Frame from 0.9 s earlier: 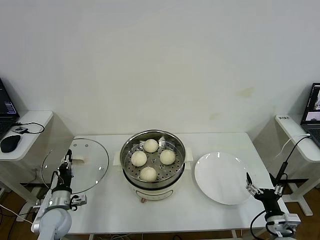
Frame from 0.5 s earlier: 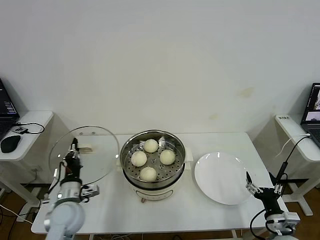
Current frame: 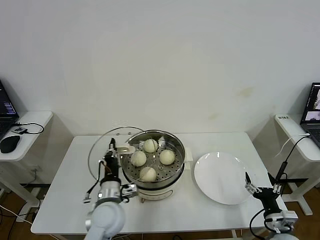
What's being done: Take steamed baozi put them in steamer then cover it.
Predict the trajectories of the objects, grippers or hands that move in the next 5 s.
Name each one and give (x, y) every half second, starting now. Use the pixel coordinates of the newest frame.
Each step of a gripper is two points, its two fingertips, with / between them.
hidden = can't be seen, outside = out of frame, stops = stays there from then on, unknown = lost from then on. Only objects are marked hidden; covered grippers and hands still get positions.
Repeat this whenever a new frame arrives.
glass lid with cream handle: (122, 155) (142, 155) (153, 154) stops
robot's left gripper: (109, 138)/(110, 139) (132, 137)/(132, 138) (146, 135)/(146, 136) (148, 136)/(148, 137) (147, 137)/(148, 138) (149, 136)/(150, 143) (145, 136)/(149, 150) (134, 135)/(140, 150) (102, 128)/(117, 142) (83, 154)/(106, 161) (79, 176)/(102, 181)
robot's right gripper: (270, 174)/(248, 172) (267, 176)/(246, 174) (267, 176)/(246, 175) (267, 176)/(246, 175) (266, 177)/(245, 175) (266, 178)/(245, 177) (266, 179)/(245, 178) (265, 180)/(244, 179) (258, 176)/(237, 175) (250, 182)/(229, 181) (246, 184)/(225, 184)

